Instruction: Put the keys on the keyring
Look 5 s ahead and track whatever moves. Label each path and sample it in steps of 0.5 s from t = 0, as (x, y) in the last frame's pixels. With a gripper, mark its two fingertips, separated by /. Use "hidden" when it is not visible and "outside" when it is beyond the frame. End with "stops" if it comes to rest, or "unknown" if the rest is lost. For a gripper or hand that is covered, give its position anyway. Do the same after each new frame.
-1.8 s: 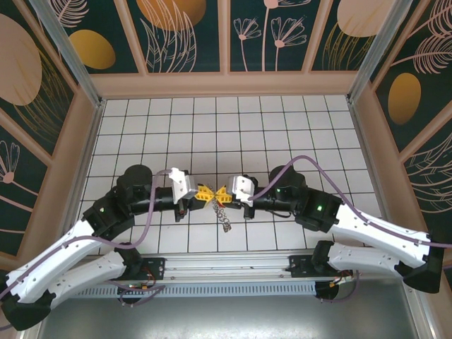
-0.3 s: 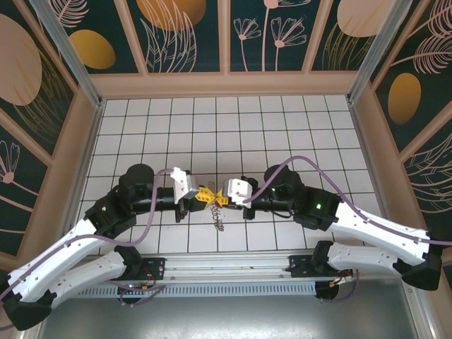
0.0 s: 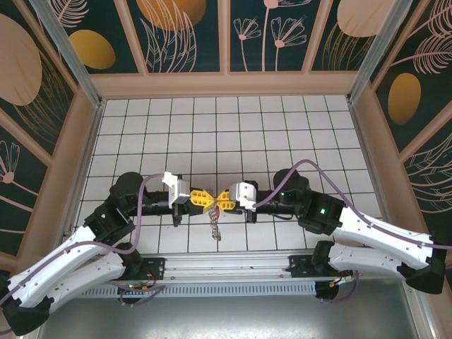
robot's right gripper: (218, 202)/(218, 200) (217, 205)/(218, 201) (220, 207)/(221, 200) (217, 207)/(218, 202) (220, 207)/(220, 200) (218, 206)/(219, 198) (219, 206)/(219, 198) (216, 203)/(216, 203) (215, 193)/(215, 193) (217, 198)/(217, 194) (218, 195)/(218, 195)

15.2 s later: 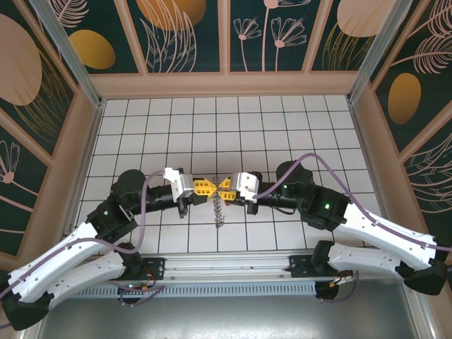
key with red tag: (227, 201) (223, 191) (224, 189) (226, 189) hidden hidden (225, 193) (223, 194) stops
robot's right gripper: (220, 192)/(220, 188) (220, 193)/(221, 188) (221, 190)/(221, 190) (222, 190)/(222, 190) (221, 192)/(221, 192) (221, 194)/(221, 190) (224, 195)/(224, 195) (221, 194)/(221, 194) (227, 199)/(230, 190) (225, 202)/(227, 191) (218, 199)/(220, 189)

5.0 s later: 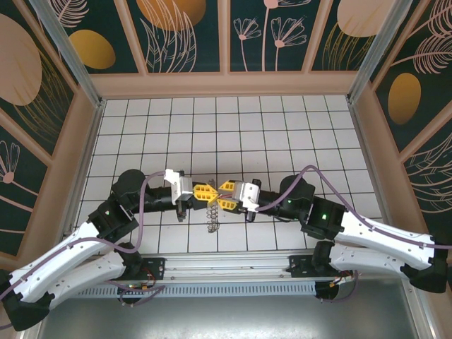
robot's right gripper: (218, 199)/(220, 189) (218, 196)/(218, 196) (217, 191)/(217, 191) (219, 188)/(219, 188) (223, 192)/(223, 192) (220, 195)/(221, 191) (224, 201)/(226, 189) (225, 195)/(227, 184) (220, 196)/(221, 192) stops

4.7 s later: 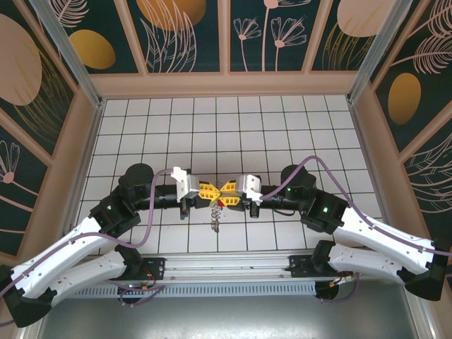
robot's right gripper: (220, 197)/(221, 192) (221, 195)/(221, 195) (222, 190)/(222, 190) (221, 192)/(221, 192) (220, 199)/(220, 193) (222, 201)/(222, 194) (228, 209)/(228, 197) (221, 214)/(222, 195) (219, 210)/(219, 199) (218, 211)/(217, 203) (218, 204)/(218, 203)

